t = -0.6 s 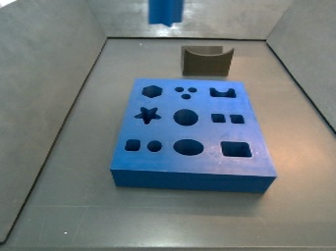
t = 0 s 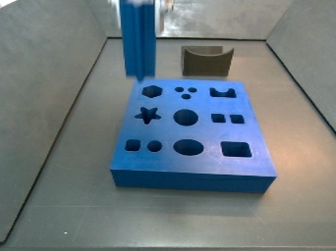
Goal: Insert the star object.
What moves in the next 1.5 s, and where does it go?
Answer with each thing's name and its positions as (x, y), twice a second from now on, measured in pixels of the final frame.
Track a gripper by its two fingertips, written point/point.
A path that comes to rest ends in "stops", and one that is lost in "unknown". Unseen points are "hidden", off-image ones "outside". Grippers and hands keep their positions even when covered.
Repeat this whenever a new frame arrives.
blue star peg: (139, 40) (136, 74) (144, 91) (138, 96)
blue block with shaped holes: (191, 134) (191, 134) (191, 134) (184, 134)
robot gripper: (120, 28)/(159, 32) (120, 65)/(153, 70) (130, 82)/(161, 88) (125, 92)/(154, 98)

